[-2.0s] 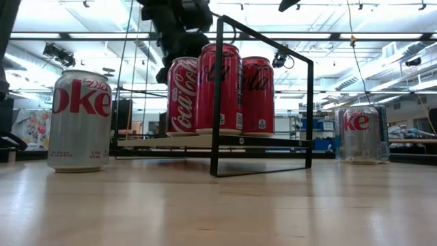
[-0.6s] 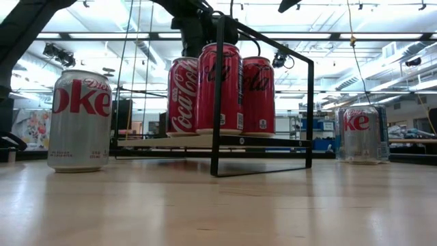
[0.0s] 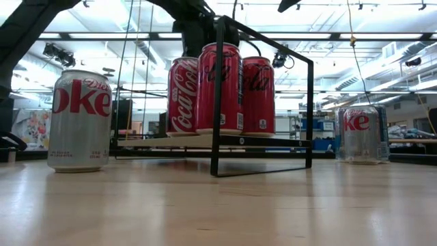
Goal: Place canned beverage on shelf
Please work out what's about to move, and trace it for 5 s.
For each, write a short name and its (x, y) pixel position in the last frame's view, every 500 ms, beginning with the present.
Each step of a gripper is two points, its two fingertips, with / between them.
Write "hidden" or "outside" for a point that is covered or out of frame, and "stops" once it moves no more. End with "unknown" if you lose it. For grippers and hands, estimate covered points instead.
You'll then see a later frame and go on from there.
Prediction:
robot's left gripper: (199, 117)/(210, 109) (199, 108)/(211, 99) (203, 84)/(216, 72) (188, 92)/(201, 86) (183, 111)/(194, 107) (186, 111)/(198, 104) (191, 109)/(200, 104) (210, 78)/(220, 67) (222, 34)/(229, 11) (204, 7)/outside (203, 5)/outside
robot's right gripper: outside/(280, 12) outside/(280, 12) outside/(279, 12) outside/(279, 11) outside/(279, 11) outside/(279, 11) outside/(279, 11) outside/(303, 10) outside outside outside

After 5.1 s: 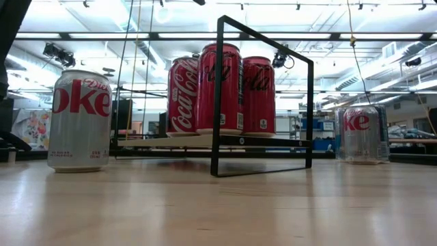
red Fanta can: hidden hidden hidden hidden (420, 42) (364, 12) (343, 4) (321, 3) (293, 5) hidden hidden
robot's left gripper: (203, 5)/outside (203, 5)/outside (205, 2)/outside (201, 5)/outside outside outside outside outside outside outside outside
robot's right gripper: outside outside outside outside outside/(407, 43) outside/(356, 4) outside outside outside outside outside

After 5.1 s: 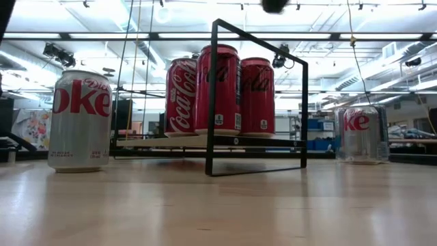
red Fanta can: hidden hidden hidden hidden hidden hidden hidden hidden hidden (430, 123) (420, 118)
robot's right gripper: outside outside outside outside outside outside outside outside outside (414, 119)/outside (366, 99)/(391, 121)

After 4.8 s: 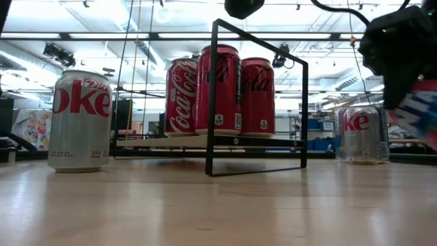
red Fanta can: (425, 118) (412, 119) (398, 115) (384, 111) (369, 96) (350, 41) (329, 11) (319, 5) (308, 5) (301, 5) (284, 5)
robot's left gripper: outside outside outside outside outside outside (280, 4)/outside outside outside (302, 3)/outside (303, 2)/outside
robot's right gripper: (384, 110)/(412, 130) (364, 93)/(385, 116) (355, 81)/(368, 101) (350, 74)/(361, 92) (335, 83)/(349, 94) (325, 14)/(333, 37) outside outside outside outside outside

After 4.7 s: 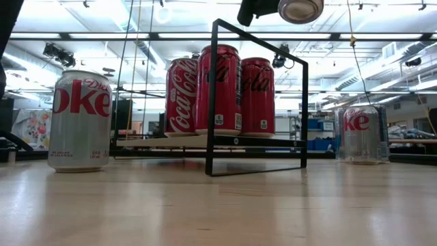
red Fanta can: (301, 5) (272, 5) (242, 6) (213, 7) (187, 31) (162, 55) (145, 77) (154, 90) (158, 97) (161, 102) (161, 105)
robot's left gripper: (303, 1)/outside (302, 5)/outside (267, 1)/outside (215, 15)/outside (175, 45)/(187, 28) (162, 71)/(172, 58) (150, 87)/(158, 78) (159, 101)/(166, 95) (165, 114)/(172, 107) (168, 118)/(175, 111) (167, 122)/(175, 114)

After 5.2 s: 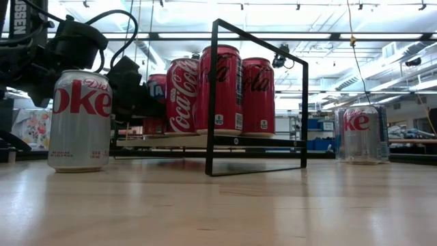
red Fanta can: (160, 106) (160, 106) (160, 106) (160, 106) (160, 106) (160, 106) (160, 106) (160, 106) (163, 105) (168, 105) (171, 104)
robot's left gripper: (167, 122)/(175, 114) (166, 119)/(173, 111) (164, 105)/(170, 94) (164, 86)/(170, 70) (170, 74)/(182, 61) (147, 82)/(160, 68) (130, 106)/(147, 96) (139, 119)/(154, 111) (140, 118)/(154, 109) (143, 115)/(158, 105) (147, 113)/(161, 103)

